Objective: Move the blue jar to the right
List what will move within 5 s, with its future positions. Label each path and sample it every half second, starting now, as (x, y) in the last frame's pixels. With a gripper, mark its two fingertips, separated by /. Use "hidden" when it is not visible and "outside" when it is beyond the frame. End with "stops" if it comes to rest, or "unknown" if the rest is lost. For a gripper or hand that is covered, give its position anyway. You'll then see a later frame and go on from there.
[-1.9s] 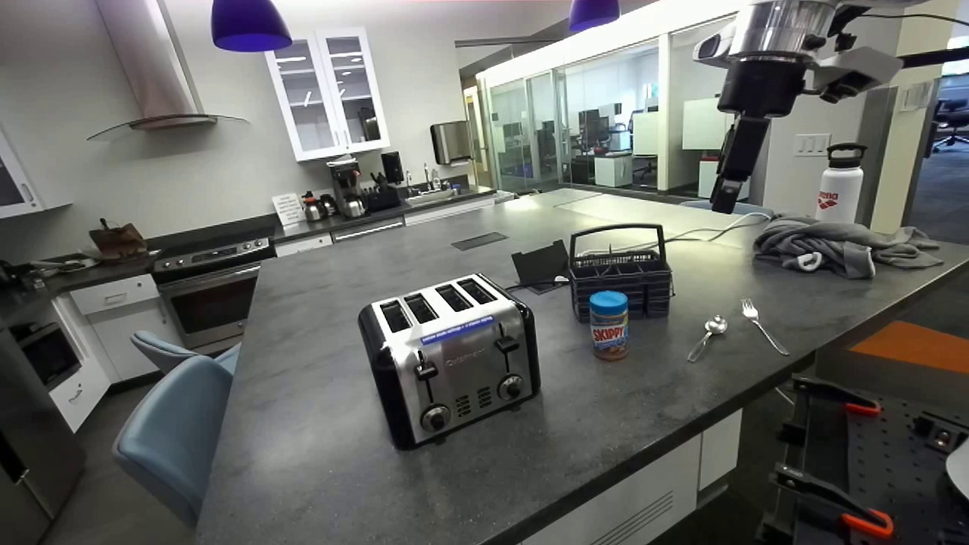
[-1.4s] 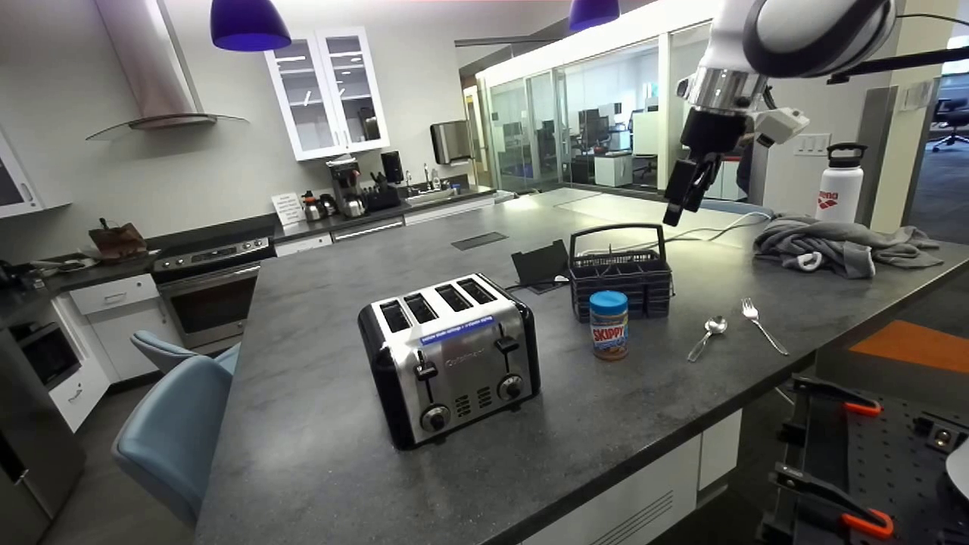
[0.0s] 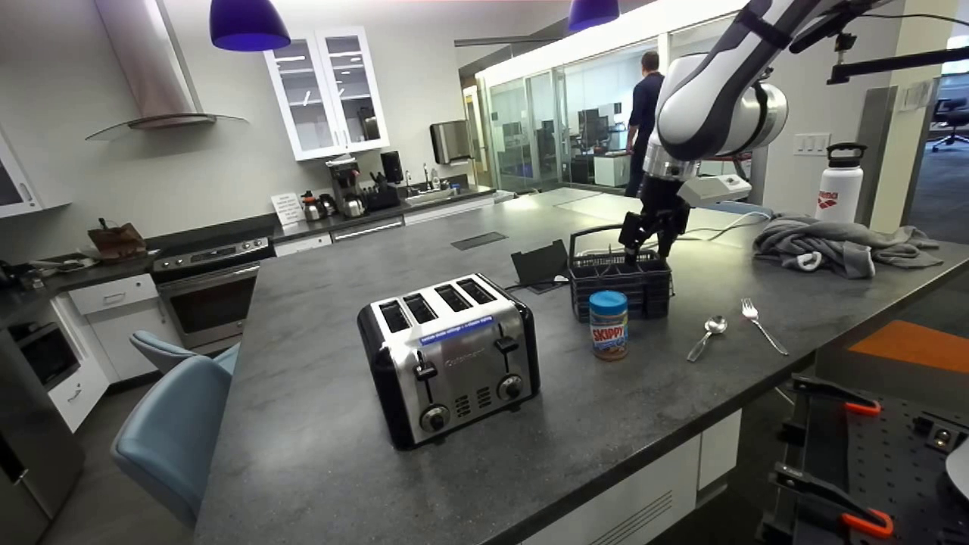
blue-lidded peanut butter jar: (609, 325) (609, 325) (609, 325) (609, 325) (609, 325) (609, 325) (611, 325) (613, 323) (620, 313) (653, 285) (713, 250)
gripper: (661, 255)/(631, 265) (646, 266)/(614, 276) (637, 278)/(604, 291) (630, 286)/(596, 299) (626, 296)/(592, 309) (624, 305)/(591, 318) (630, 302)/(596, 315) (626, 306)/(599, 317) (629, 293)/(603, 305) (661, 267)/(636, 280) (733, 233)/(700, 239)

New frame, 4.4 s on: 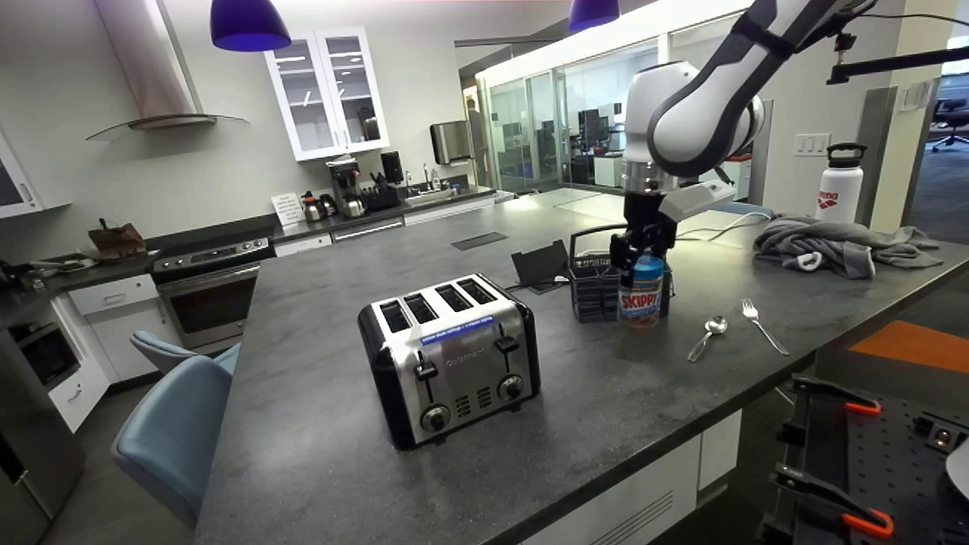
blue-lidded peanut butter jar: (640, 292) (701, 257) (751, 233) (758, 232) (784, 221) (766, 234) (741, 250) (720, 264) (717, 268) stops
gripper: (652, 272)/(627, 285) (717, 240)/(686, 247) (781, 216)/(743, 217) (779, 217)/(741, 219) (813, 200)/(772, 204) (773, 218)/(738, 218) (749, 238)/(715, 238) (738, 253)/(705, 254) (731, 261)/(698, 263) (736, 252)/(697, 254) (730, 237)/(691, 239)

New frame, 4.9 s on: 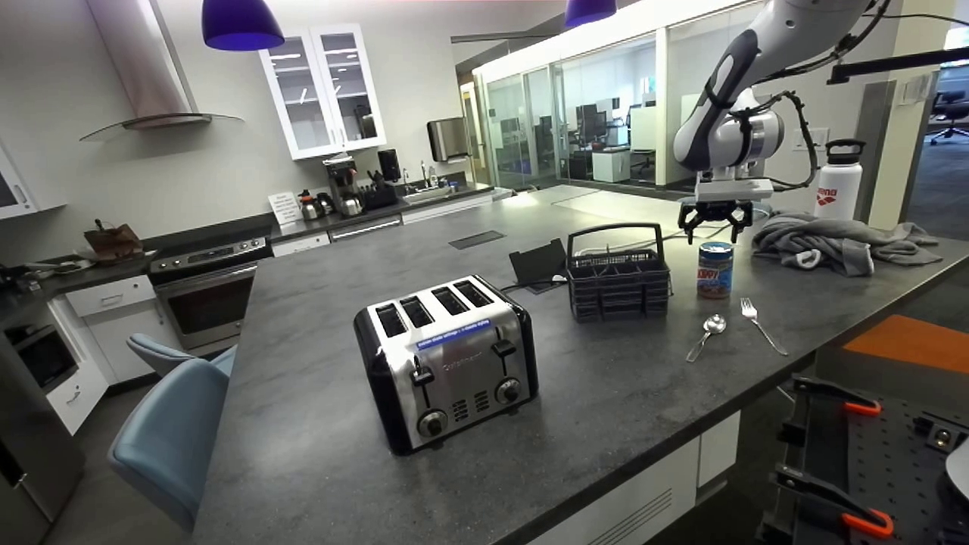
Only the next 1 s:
gripper: (732, 241)/(693, 243) (739, 225)/(697, 227) (757, 198)/(712, 201)

